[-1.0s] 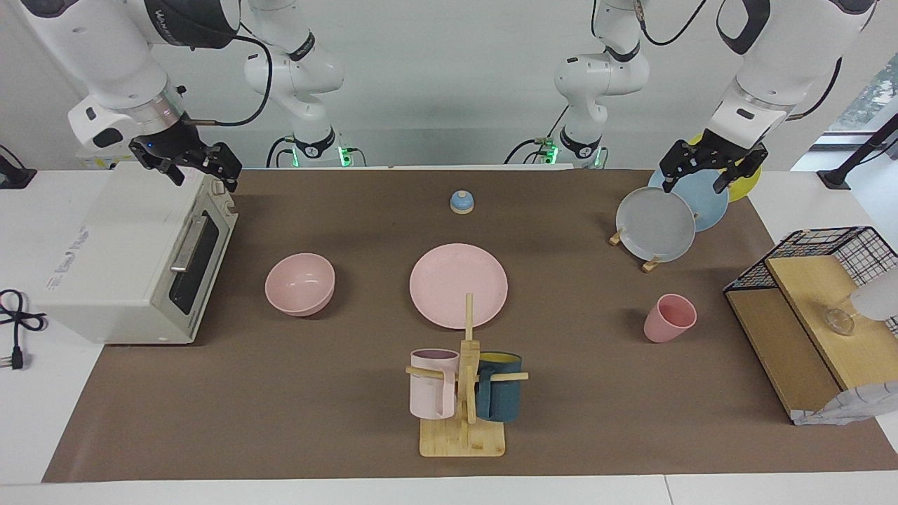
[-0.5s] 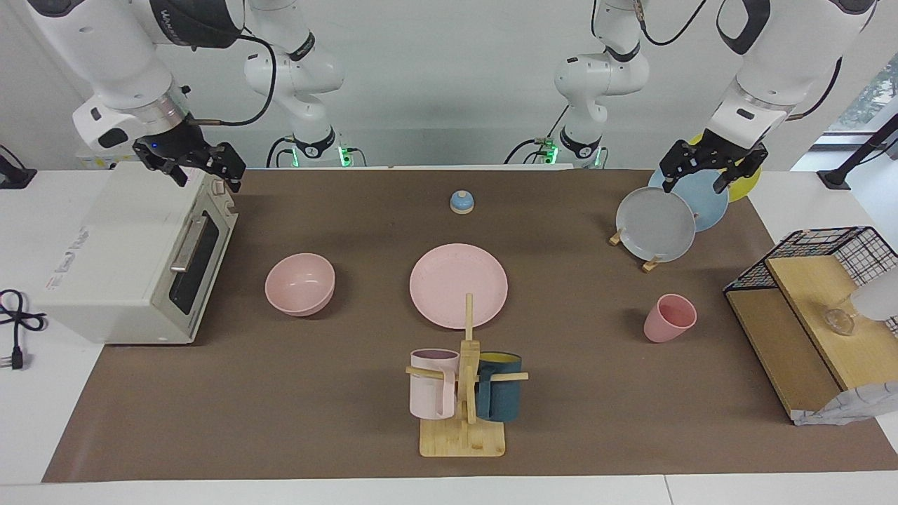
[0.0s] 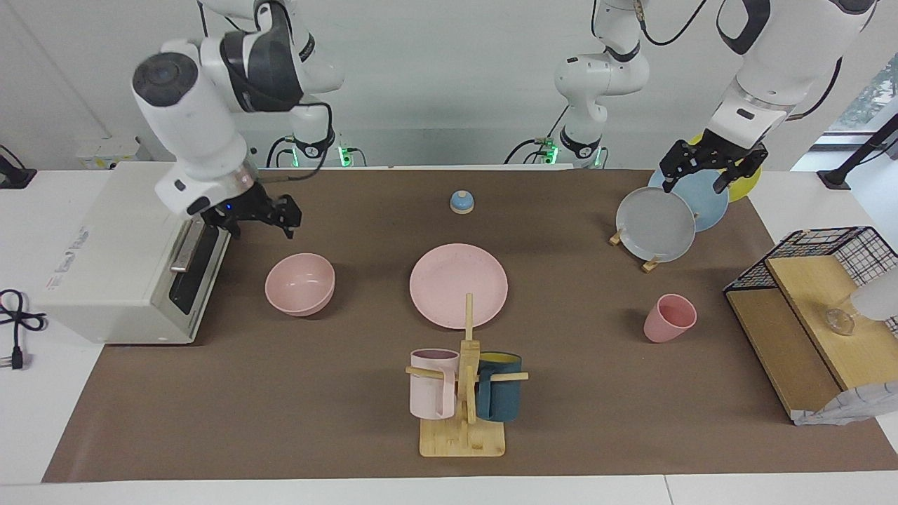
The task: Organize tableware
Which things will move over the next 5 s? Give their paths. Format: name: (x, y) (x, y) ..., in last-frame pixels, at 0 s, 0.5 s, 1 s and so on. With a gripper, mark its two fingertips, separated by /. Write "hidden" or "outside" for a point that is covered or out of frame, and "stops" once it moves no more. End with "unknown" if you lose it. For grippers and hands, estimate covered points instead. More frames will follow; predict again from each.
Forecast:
pink bowl: (300, 285) (300, 285) (300, 285) (300, 283) (356, 266) (415, 247) (466, 251) (459, 264) stops
pink cup: (669, 318) (669, 318) (669, 318) (669, 318) (669, 318) (669, 318) (669, 318) (669, 318) (670, 318) (671, 318) (648, 291)
robot's left gripper: (669, 190)/(716, 189) (669, 190)/(716, 189) (667, 189)/(715, 190) (667, 189)/(715, 190) (668, 190)/(715, 190) (672, 193)/(720, 193) (670, 251)/(715, 250) (647, 317)/(687, 314) (636, 317)/(670, 314) (655, 317)/(657, 317) (659, 292)/(661, 291)
robot's right gripper: (241, 236)/(289, 236) (311, 282)/(353, 280) (322, 284)/(359, 282) (333, 281)/(338, 280) (356, 268)/(358, 267) (448, 246)/(449, 246) (495, 252)/(497, 252) (487, 268)/(488, 268) (487, 270)/(492, 270) (445, 273)/(479, 275) (301, 215)/(352, 215)

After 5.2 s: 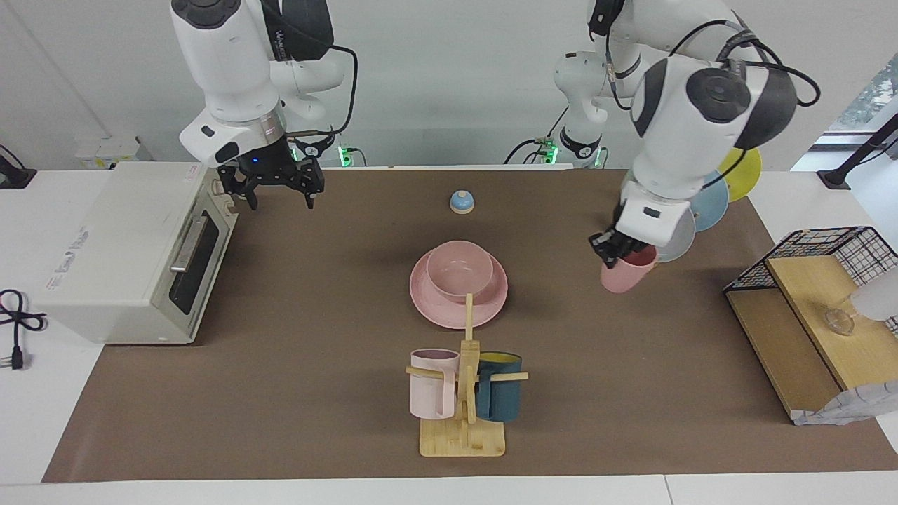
pink cup: (627, 268) (536, 237) (495, 240) (467, 250) (462, 255) (457, 262) stops
robot's left gripper: (611, 266)/(613, 265) (513, 237)/(514, 236) (467, 243)/(468, 242) (446, 255)/(448, 255) (440, 261)/(441, 260) (439, 266)/(441, 265) (436, 268)/(465, 256) (552, 228)/(591, 212) (663, 202)/(706, 194) (657, 201)/(703, 196) (659, 172)/(705, 167)
robot's right gripper: (258, 206)/(309, 206) (227, 210)/(276, 211) (213, 211)/(262, 210) (202, 213)/(252, 210) (196, 213)/(246, 210) (195, 211)/(245, 208) (193, 201)/(243, 199) (193, 201)/(243, 198) stops

